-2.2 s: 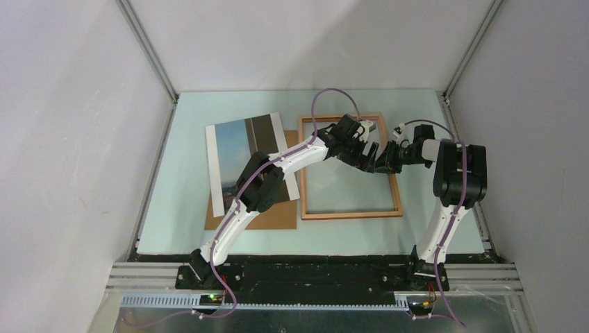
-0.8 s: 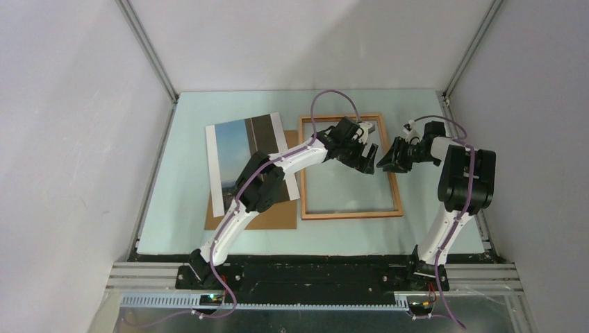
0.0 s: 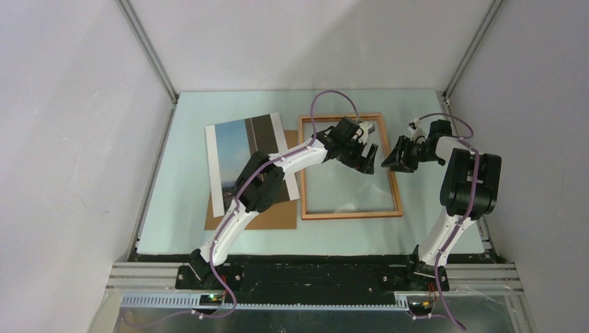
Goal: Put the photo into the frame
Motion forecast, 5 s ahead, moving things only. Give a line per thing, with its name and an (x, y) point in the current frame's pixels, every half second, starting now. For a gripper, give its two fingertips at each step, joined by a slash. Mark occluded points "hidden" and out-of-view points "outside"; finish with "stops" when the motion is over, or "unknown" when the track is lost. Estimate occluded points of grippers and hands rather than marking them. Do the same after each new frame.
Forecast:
robot's left gripper: (356, 164)/(373, 173) (355, 164)/(373, 173) (351, 165)/(370, 173) (340, 154)/(359, 165) (299, 151)/(319, 160) (283, 152)/(304, 159) (275, 153)/(295, 160) (262, 152)/(284, 158) (240, 157)/(262, 158) (204, 167)/(228, 164) (204, 175)/(226, 170)
robot's right gripper: (383, 165)/(390, 169) (386, 162)/(394, 166) (387, 162)/(396, 166) (387, 156)/(396, 158) (386, 154)/(394, 155) (386, 154)/(392, 156) (392, 155)/(395, 156) (396, 156)/(399, 157) (397, 153)/(409, 155) (354, 143)/(374, 139) (288, 149)/(304, 140)

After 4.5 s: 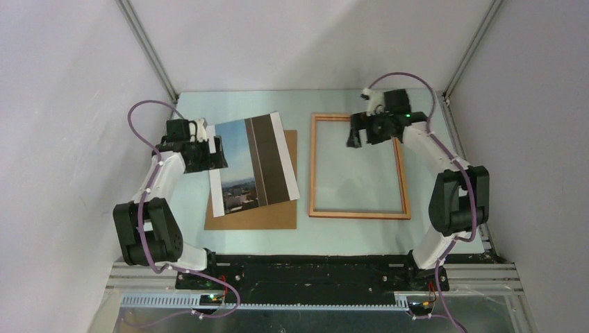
landscape photo: (249, 163) (249, 163) (249, 163) (249, 163) (250, 163) (250, 162) (250, 161) (251, 160) (251, 159) (236, 143) (216, 133)
robot's left gripper: (203, 169)/(227, 165) (204, 176)/(227, 171) (206, 182)/(227, 175) (208, 179)/(229, 172) (212, 178)/(231, 170) (213, 177)/(232, 169) (217, 169)/(235, 161) (221, 167)/(235, 161) (225, 164)/(226, 164) (219, 154)/(219, 154) (209, 125)/(209, 125)
robot's right gripper: (348, 145)/(367, 139) (286, 150)/(303, 141) (279, 165)/(295, 159) (280, 169)/(296, 165) (278, 170)/(293, 167) (279, 166)/(293, 167) (278, 167)/(291, 168) (278, 167)/(291, 168) (278, 167)/(291, 168) (282, 157)/(297, 157) (285, 143)/(299, 143)

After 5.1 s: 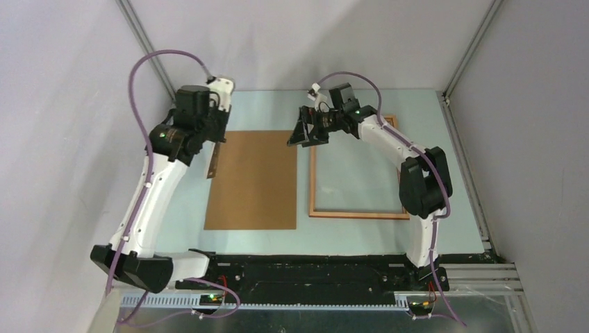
landscape photo: (210, 133) (243, 145) (271, 153) (279, 159) (287, 162) (297, 160) (322, 160) (352, 167) (360, 168) (359, 165) (358, 163)
robot's left gripper: (221, 126)/(221, 126) (264, 150)/(264, 150) (296, 154)/(296, 154) (307, 168)/(307, 168) (313, 172)/(319, 174) (307, 168)/(327, 176) (301, 145)/(322, 157) (293, 137)/(313, 151) stops
robot's right gripper: (288, 143)/(302, 145) (306, 134)/(316, 141) (311, 132)/(322, 141) (314, 135)/(324, 146) (314, 142)/(322, 152) (321, 147)/(321, 147) (350, 144)/(350, 144) (386, 155)/(386, 155) (389, 152)/(389, 152) (383, 146)/(383, 146) (381, 144)/(381, 144)

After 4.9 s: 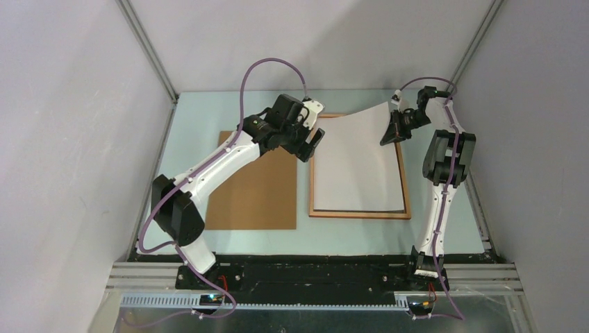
robot's right gripper: (381, 144)/(381, 144) (381, 147)/(381, 147) (382, 146)/(382, 146) (382, 146)/(385, 147) (382, 147)/(387, 149) (384, 147)/(389, 148) (386, 147)/(389, 148) (388, 147)/(389, 148) (386, 149)/(391, 150) (386, 146)/(396, 148) (388, 142)/(399, 144)

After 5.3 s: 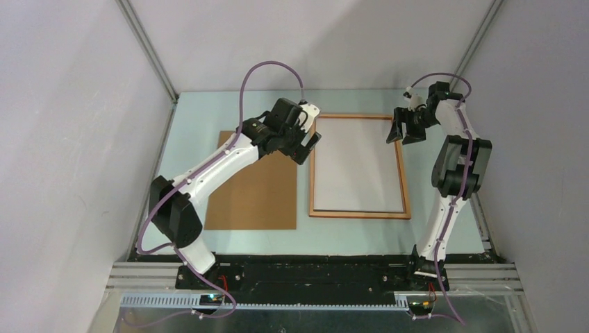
robot's left gripper: (283, 139)/(305, 155) (270, 138)/(292, 154) (244, 141)/(269, 154) (208, 155)/(235, 163) (192, 163)/(219, 167) (193, 170)/(219, 172) (198, 177)/(223, 178) (203, 179)/(226, 177) (205, 178)/(228, 174) (210, 180)/(231, 176) (212, 179)/(232, 174)
robot's right gripper: (387, 142)/(402, 143) (385, 145)/(407, 142) (382, 144)/(407, 136) (345, 149)/(367, 135) (301, 165)/(317, 144) (283, 162)/(301, 145) (280, 165)/(299, 155) (280, 171)/(300, 166) (277, 170)/(297, 168) stops

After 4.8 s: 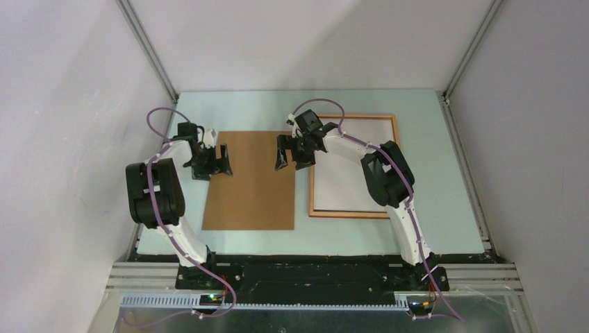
brown backing board: (252, 179) (254, 179) (256, 175) (255, 170) (253, 166) (250, 166) (251, 167) (254, 166) (262, 162) (267, 161) (269, 160)
robot's left gripper: (211, 179)/(232, 175) (214, 179)/(234, 174) (214, 171)/(234, 167) (214, 160)/(234, 158) (216, 151)/(235, 152) (229, 154)/(242, 155) (221, 152)/(238, 153) (229, 147)/(244, 149) (243, 140)/(260, 145) (255, 140)/(272, 145) (257, 138)/(274, 144)
robot's right gripper: (276, 169)/(295, 169) (278, 168)/(297, 169) (280, 167)/(298, 168) (280, 167)/(298, 168) (280, 166)/(294, 169) (275, 172)/(285, 175) (275, 172)/(285, 176) (275, 172)/(285, 176) (281, 170)/(291, 174) (290, 152)/(300, 157) (293, 129)/(302, 134)

